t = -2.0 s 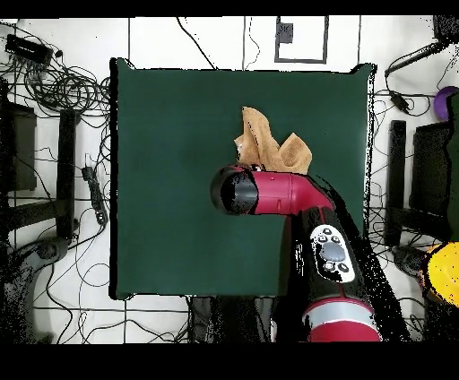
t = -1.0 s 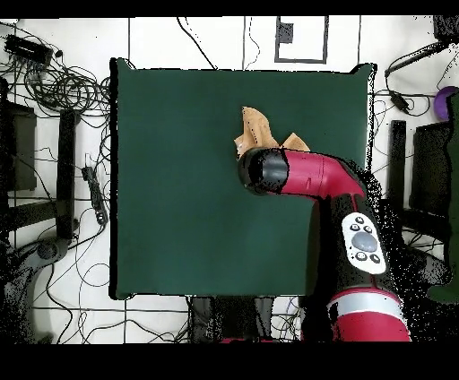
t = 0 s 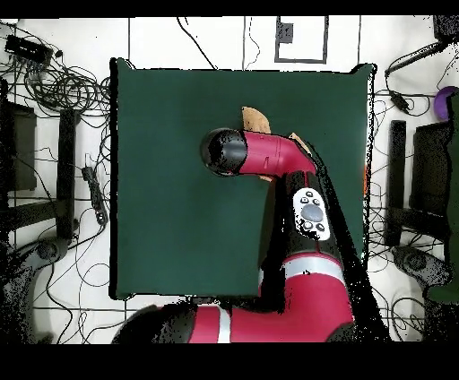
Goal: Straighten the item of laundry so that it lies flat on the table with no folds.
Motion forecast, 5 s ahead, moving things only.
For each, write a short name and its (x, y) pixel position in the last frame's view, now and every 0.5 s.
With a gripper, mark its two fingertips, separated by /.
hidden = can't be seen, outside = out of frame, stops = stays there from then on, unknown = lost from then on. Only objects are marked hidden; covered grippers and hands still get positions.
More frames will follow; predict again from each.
tan towel: (270, 153) (270, 153) (271, 153) (272, 152) (273, 151) (273, 151) (272, 152) (266, 157) (246, 168) (231, 177) (230, 179)
gripper: (224, 148)/(238, 148) (230, 165)/(244, 165) (240, 167)/(254, 167) (241, 152)/(254, 152) (242, 149)/(255, 150) (252, 149)/(252, 149) (251, 149)/(251, 149) (244, 152)/(245, 152) (220, 161)/(221, 162) (207, 171)/(207, 171) (199, 166)/(210, 174)

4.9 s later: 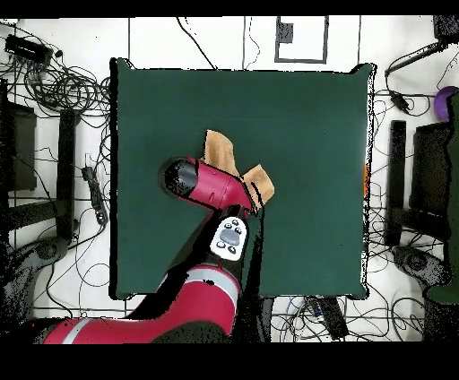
gripper: (202, 168)/(210, 174) (199, 165)/(210, 173) (201, 169)/(212, 177) (216, 153)/(228, 163) (230, 129)/(243, 139) (232, 135)/(245, 145) (239, 147)/(251, 156) (262, 157)/(274, 166) (260, 163)/(271, 171) (246, 160)/(256, 170) (257, 163)/(266, 173)

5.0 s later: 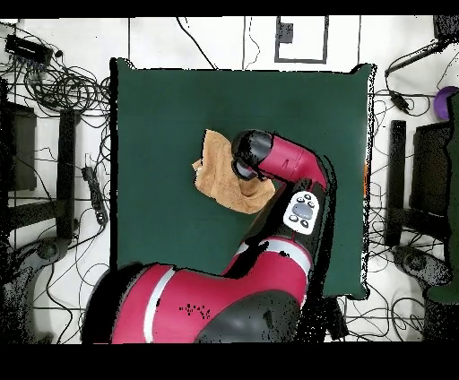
yellow-orange ball: (351, 180) (351, 180) (351, 180) (351, 180) (352, 164) hidden hidden hidden hidden hidden hidden
gripper: (257, 163)/(266, 173) (260, 165)/(269, 174) (260, 165)/(269, 174) (259, 164)/(268, 174) (256, 164)/(265, 174) (252, 159)/(262, 169) (247, 171)/(256, 181) (245, 168)/(254, 178) (246, 165)/(254, 175) (246, 166)/(254, 174) (250, 168)/(250, 168)

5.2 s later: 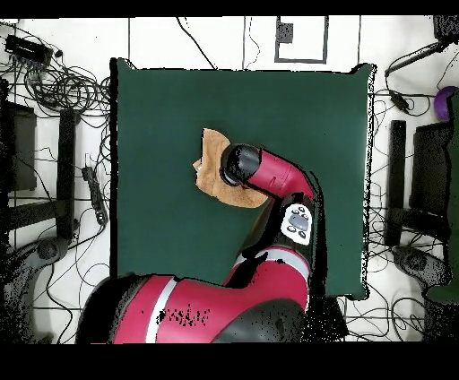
tan towel: (231, 175) (231, 175) (232, 174) (240, 165) (272, 140) (291, 125) (296, 123) stops
gripper: (250, 168)/(250, 168) (251, 168)/(251, 168) (252, 167)/(252, 167) (277, 148)/(277, 148) (313, 123)/(313, 123) (336, 108)/(336, 108) (333, 85)/(344, 95) (332, 78)/(344, 88) (319, 77)/(331, 87) (286, 86)/(298, 95) (267, 94)/(279, 102)

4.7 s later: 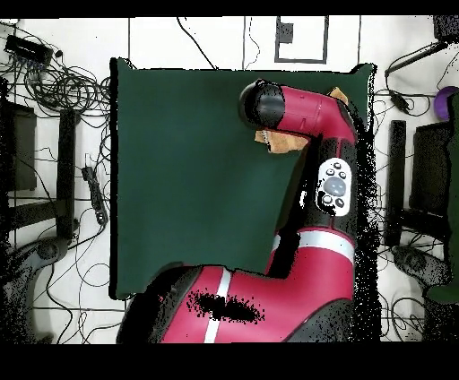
tan towel: (296, 123) (296, 123) (296, 123) (295, 123) (288, 122) (288, 122) (282, 127) (272, 135) (265, 144) (265, 149) (258, 159)
gripper: (276, 89)/(288, 98) (269, 93)/(281, 102) (281, 94)/(293, 104) (258, 99)/(269, 108) (240, 105)/(247, 109) (245, 104)/(245, 104) (246, 122)/(246, 122) (213, 152)/(213, 152) (217, 168)/(217, 168) (221, 179)/(221, 179) (214, 198)/(214, 198)

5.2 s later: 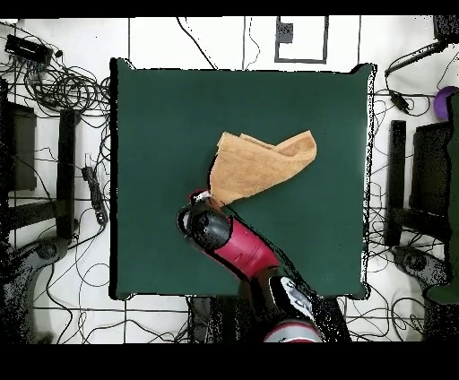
tan towel: (255, 164) (242, 178) (228, 194) (221, 202) (221, 202) (221, 202) (221, 202) (220, 202) (218, 199) stops
gripper: (208, 204)/(208, 204) (192, 217)/(192, 217) (177, 236)/(177, 236) (167, 249)/(169, 262) (166, 251)/(168, 265) (187, 223)/(189, 237) (207, 174)/(208, 187) (198, 154)/(199, 167) (200, 149)/(200, 163) (208, 155)/(208, 155) (219, 168)/(219, 168)

